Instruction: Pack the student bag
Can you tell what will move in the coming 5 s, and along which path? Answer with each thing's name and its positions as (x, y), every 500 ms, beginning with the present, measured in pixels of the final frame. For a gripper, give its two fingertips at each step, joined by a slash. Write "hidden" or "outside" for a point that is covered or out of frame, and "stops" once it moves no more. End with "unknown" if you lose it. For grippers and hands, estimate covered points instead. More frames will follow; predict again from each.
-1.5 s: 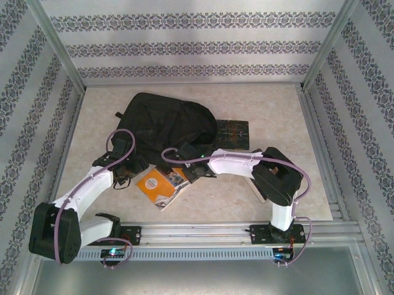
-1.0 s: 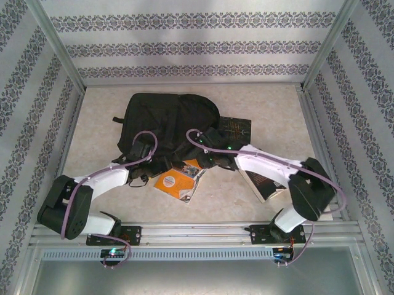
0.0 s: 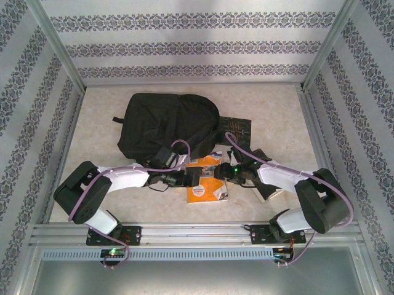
orange book: (206, 177) (205, 176) (204, 175) (212, 175) (226, 159) (218, 152) (213, 146) (203, 128) (201, 115) (199, 112) (197, 110)
robot's left gripper: (187, 184)/(199, 183) (188, 184)/(199, 183) (188, 183)/(199, 182) (188, 173)/(200, 173) (187, 162)/(200, 161) (203, 144)/(208, 140) (206, 138)/(206, 138) (195, 118)/(195, 118) (190, 107)/(190, 106) (186, 108)/(186, 107) (185, 108)/(185, 107)
robot's right gripper: (216, 175)/(226, 178) (216, 174)/(224, 178) (206, 175)/(211, 178) (217, 172)/(219, 174) (232, 161)/(235, 162) (224, 152)/(226, 153) (224, 148)/(230, 151) (225, 141)/(229, 152) (215, 132)/(214, 139) (218, 126)/(219, 127) (223, 116)/(224, 117)

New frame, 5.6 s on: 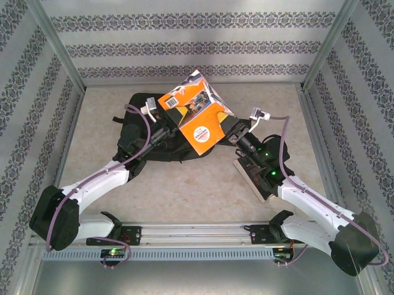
black backpack: (167, 127) (167, 127) (167, 127) (167, 127) (167, 127) (167, 127) (173, 131) (174, 140) stops
orange book: (198, 111) (199, 115) (226, 127) (253, 140) (260, 146) (256, 148) (241, 144) (222, 140) (215, 141) stops
robot's left gripper: (186, 110)/(186, 109) (187, 112)/(187, 112) (188, 120)/(191, 115) (199, 119)/(213, 122) (207, 126)/(217, 132) (209, 130)/(210, 130) (195, 121)/(195, 122) (187, 137)/(188, 137) (180, 123)/(195, 128) (191, 123)/(198, 126) (196, 127)/(201, 129)
robot's right gripper: (219, 114)/(219, 115) (215, 120)/(217, 121) (224, 124)/(225, 125) (264, 141)/(265, 142) (267, 150)/(269, 151) (265, 150)/(266, 150) (250, 145)/(252, 146) (234, 138)/(235, 139) (226, 137)/(227, 138) stops

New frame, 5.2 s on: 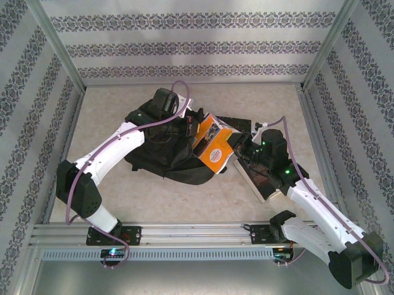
black backpack: (174, 143) (170, 140) (169, 140) (169, 140) (169, 140) (170, 142) (171, 143) (175, 146) (175, 146) (160, 141) (149, 137)
orange book: (214, 142) (215, 150) (206, 147) (197, 143) (190, 142) (181, 142) (172, 142) (166, 141) hidden hidden hidden
thick dark brown paperback: (262, 175) (262, 175) (262, 175) (262, 175) (262, 175) (262, 175) (262, 175) (262, 175) (262, 175) (247, 176) (233, 178)
robot's left gripper: (198, 128)/(198, 128) (182, 113)/(182, 113) (179, 112)/(180, 112) (179, 110)/(179, 110) (179, 110)/(179, 110) (175, 107)/(175, 107) (171, 104)/(171, 104) (177, 121)/(178, 121) (174, 137)/(175, 137) (148, 126)/(157, 121) (173, 135)/(185, 134)
robot's right gripper: (226, 139)/(226, 140) (228, 146)/(229, 147) (219, 143)/(220, 144) (209, 140)/(209, 141) (192, 137)/(193, 138) (161, 129)/(166, 135) (174, 133)/(187, 137) (240, 136)/(254, 143) (270, 156)/(285, 171) (251, 156)/(266, 169) (232, 170)/(248, 181)

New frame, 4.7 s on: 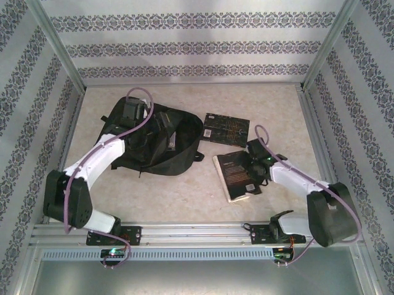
thick dark brown paperback: (236, 176) (231, 178) (231, 179) (227, 180) (226, 182) (222, 182) (221, 181) (224, 175) (218, 164) (212, 167) (210, 171)
robot's left gripper: (153, 124)/(165, 120) (192, 154)/(205, 155) (203, 172)/(218, 171) (208, 171)/(222, 168) (208, 171)/(221, 168) (208, 171)/(221, 168) (209, 170)/(221, 167) (207, 167)/(221, 164) (197, 148)/(212, 157) (190, 147)/(199, 165) (198, 159)/(197, 175)
robot's right gripper: (238, 162)/(253, 175) (238, 168)/(255, 177) (239, 165)/(251, 173) (231, 171)/(242, 177) (232, 172)/(244, 179) (226, 175)/(237, 181) (227, 168)/(231, 172) (234, 167)/(235, 167) (225, 157)/(226, 157) (218, 160)/(218, 159) (218, 172)/(218, 170)

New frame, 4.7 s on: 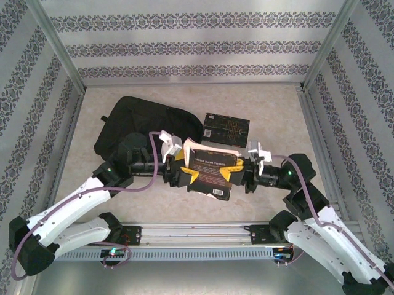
thick dark brown paperback: (211, 170) (209, 172) (207, 172) (201, 151) (188, 117) (184, 117) (183, 119) (217, 131) (231, 140) (245, 149) (246, 153)
robot's left gripper: (193, 155)/(198, 173) (197, 163)/(196, 172) (196, 165)/(196, 169) (191, 144)/(191, 146) (171, 115)/(171, 115) (169, 116)/(169, 115) (169, 118)/(169, 118) (167, 117)/(175, 113) (181, 136)/(194, 140) (184, 144)/(197, 150) (185, 148)/(193, 153)
robot's right gripper: (220, 169)/(220, 167) (217, 172)/(217, 170) (217, 170)/(217, 168) (216, 158)/(224, 146) (219, 137)/(229, 136) (205, 124)/(208, 129) (196, 128)/(196, 129) (223, 139)/(224, 140) (247, 153)/(248, 153) (249, 156)/(251, 157) (248, 158)/(250, 159)

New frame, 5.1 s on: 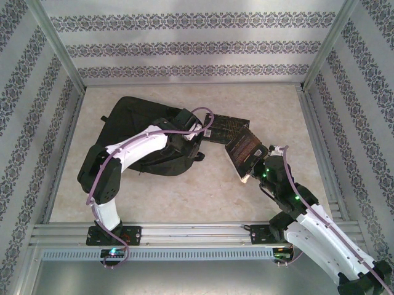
black backpack: (148, 136) (148, 136) (148, 136) (148, 136) (149, 136) (149, 136) (150, 136) (150, 136) (156, 139) (161, 143) (163, 146)
thick dark brown paperback: (246, 153) (244, 155) (243, 155) (243, 155) (236, 154) (230, 152) (225, 152) (224, 147) (223, 138) (213, 134) (204, 134)
robot's left gripper: (185, 148)/(194, 152) (184, 141)/(194, 146) (183, 144)/(193, 149) (187, 149)/(188, 149) (179, 134)/(179, 134) (159, 132)/(173, 138) (143, 127)/(157, 132) (152, 132)/(153, 132) (148, 121)/(148, 121) (157, 127)/(158, 127) (159, 119)/(175, 121)
robot's right gripper: (248, 158)/(249, 159) (246, 159)/(247, 160) (245, 159)/(246, 160) (245, 159)/(246, 160) (239, 157)/(240, 157) (231, 154)/(232, 155) (229, 155)/(231, 156) (229, 153)/(231, 153) (228, 141)/(230, 141) (214, 136)/(215, 137) (207, 133)/(208, 134)

